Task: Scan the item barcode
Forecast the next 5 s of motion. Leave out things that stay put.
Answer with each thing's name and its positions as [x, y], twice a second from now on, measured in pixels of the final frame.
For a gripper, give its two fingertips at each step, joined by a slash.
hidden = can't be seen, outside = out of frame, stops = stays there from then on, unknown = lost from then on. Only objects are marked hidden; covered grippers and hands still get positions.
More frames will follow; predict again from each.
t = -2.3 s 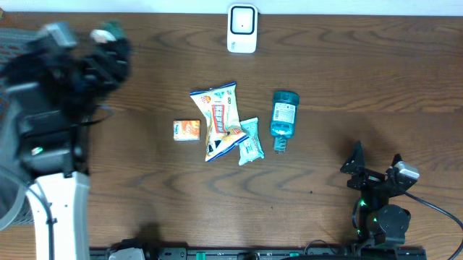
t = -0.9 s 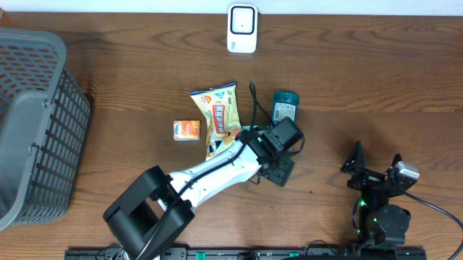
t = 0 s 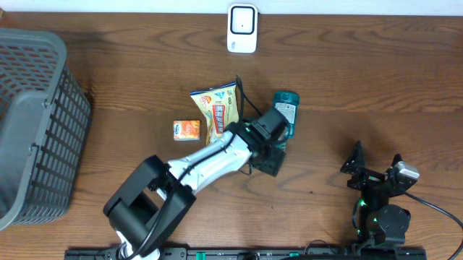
yellow snack bag: [219, 119] [210, 111] [203, 105] [196, 100] stops
small orange pack: [187, 130] [183, 129] [178, 129] [173, 128] stops
blue mouthwash bottle: [284, 118] [285, 114] [285, 111] stops
robot's left gripper: [261, 159]/[279, 168] [233, 136]/[257, 141] [213, 26]/[257, 46] [94, 16]/[161, 37] outside/[70, 99] outside/[91, 240] outside [4, 251]/[103, 238] [72, 172]/[141, 185] [63, 168]/[127, 175] [97, 142]/[141, 139]

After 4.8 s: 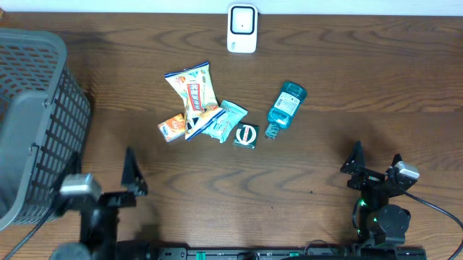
robot's left gripper: [80, 151]/[131, 148] [106, 141]/[147, 139] [120, 150]/[157, 149] [121, 151]/[158, 150] [117, 149]/[155, 148] stops
robot's right gripper: [360, 142]/[396, 154] [360, 142]/[396, 154] [360, 142]/[396, 154] [360, 142]/[396, 154] [360, 142]/[396, 154] [360, 142]/[396, 154] [381, 137]/[421, 141] [328, 69]/[361, 69] [272, 87]/[292, 93] [275, 112]/[294, 124] [269, 111]/[280, 118]

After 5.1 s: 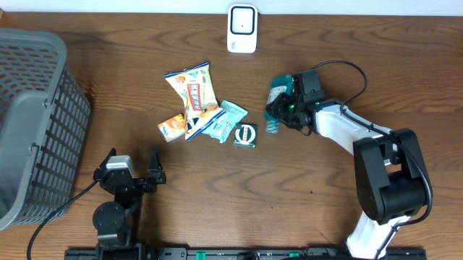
blue mouthwash bottle: [279, 102] [287, 108] [284, 113] [290, 113] [291, 112] [289, 111] [290, 116] [283, 116] [275, 114] [260, 104] [252, 99]
robot's right gripper: [271, 109]/[279, 115] [282, 118]/[293, 117] [269, 124]/[298, 116] [276, 91]/[310, 90] [283, 120]/[311, 127] [280, 119]/[292, 122] [280, 127]/[296, 126] [282, 126]/[287, 125] [272, 127]/[279, 126] [259, 120]/[264, 119] [250, 114]/[251, 113]

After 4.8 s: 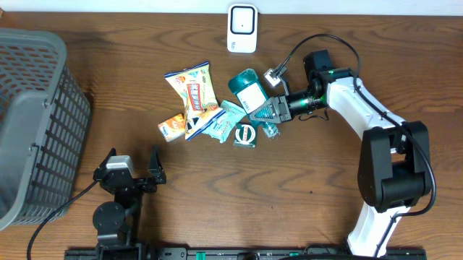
blue mouthwash bottle: [252, 100] [250, 97] [252, 97] [252, 93] [243, 51] [238, 19] [236, 11] hidden hidden hidden hidden
robot's right gripper: [252, 116]/[255, 115] [249, 113]/[250, 112] [251, 112]/[252, 111] [251, 110]/[254, 107] [241, 44]/[247, 36] [246, 39]/[251, 32] [245, 4]/outside [253, 9]/[259, 2] [339, 16]/[348, 11] outside outside

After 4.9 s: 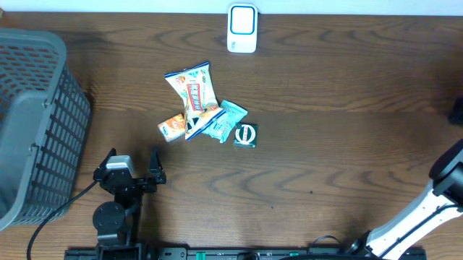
dark green box with white ring: [246, 135] [246, 135] [246, 135] [246, 135] [246, 135] [252, 131] [259, 127] [263, 124] [262, 124] [263, 127] [265, 131]
robot's right gripper: outside [439, 113]/outside [412, 86]/[413, 86] [340, 76]/[340, 76] [233, 117]/[263, 106] [237, 136]/[262, 135] [256, 132]/[265, 125] [243, 118]/[274, 111] [257, 102]/[281, 123] [260, 116]/[276, 131] [264, 120]/[275, 125]

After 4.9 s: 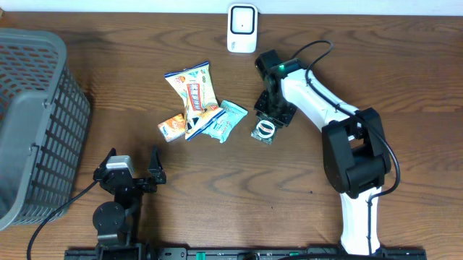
dark green box with white ring: [265, 131] [265, 132] [267, 134] [270, 134] [268, 131] [256, 139] [254, 140] [252, 139] [247, 129] [239, 99] [240, 53]
robot's right gripper: [265, 119]/[274, 124] [255, 124]/[279, 130] [257, 136]/[277, 139] [263, 138]/[278, 140] [262, 132]/[277, 133] [247, 138]/[259, 143] [246, 140]/[256, 148] [245, 138]/[255, 145] [243, 131]/[250, 130] [238, 113]/[243, 108] [237, 33]/[248, 22]

